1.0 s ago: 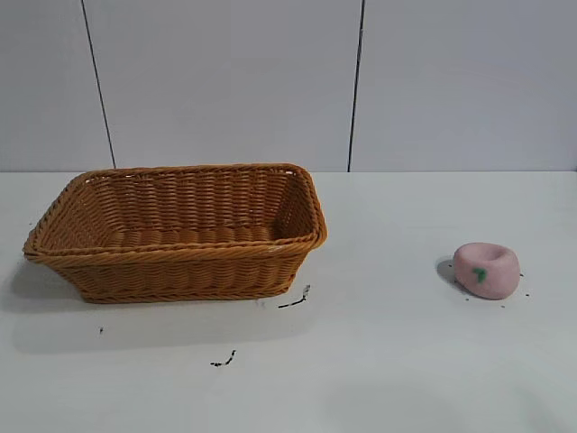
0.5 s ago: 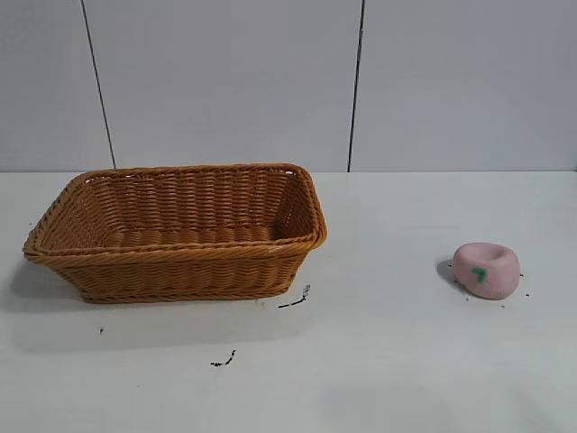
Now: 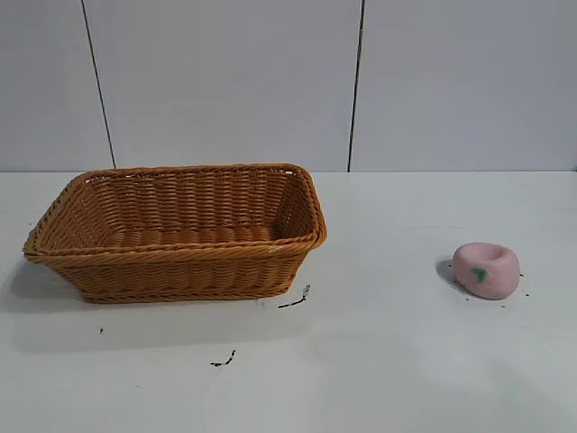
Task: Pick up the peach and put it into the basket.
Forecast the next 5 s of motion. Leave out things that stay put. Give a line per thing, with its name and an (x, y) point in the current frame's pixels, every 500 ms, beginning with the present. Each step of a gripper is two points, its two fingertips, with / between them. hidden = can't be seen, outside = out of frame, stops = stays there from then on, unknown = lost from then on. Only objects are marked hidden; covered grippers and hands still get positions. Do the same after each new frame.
pink peach: (487, 271) (487, 271) (487, 271) (488, 269) (489, 267) (482, 235) (455, 127) (361, 67) (224, 145) (213, 226) (204, 234)
black robot gripper: outside outside (464, 198)/(557, 198) (468, 221)/(539, 217) (473, 249)/(517, 240) (469, 239)/(495, 225) (445, 130)/(471, 113) (351, 71)/(377, 52) (217, 151)/(238, 133) (201, 225)/(228, 207) (196, 180)/(273, 159)

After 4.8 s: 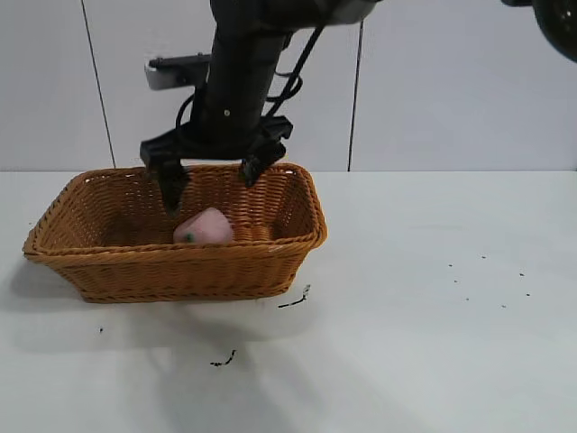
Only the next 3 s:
black robot gripper: (171, 214)/(248, 187) (249, 108)/(325, 101) (374, 96)/(450, 96) (450, 58)/(535, 62) outside outside outside

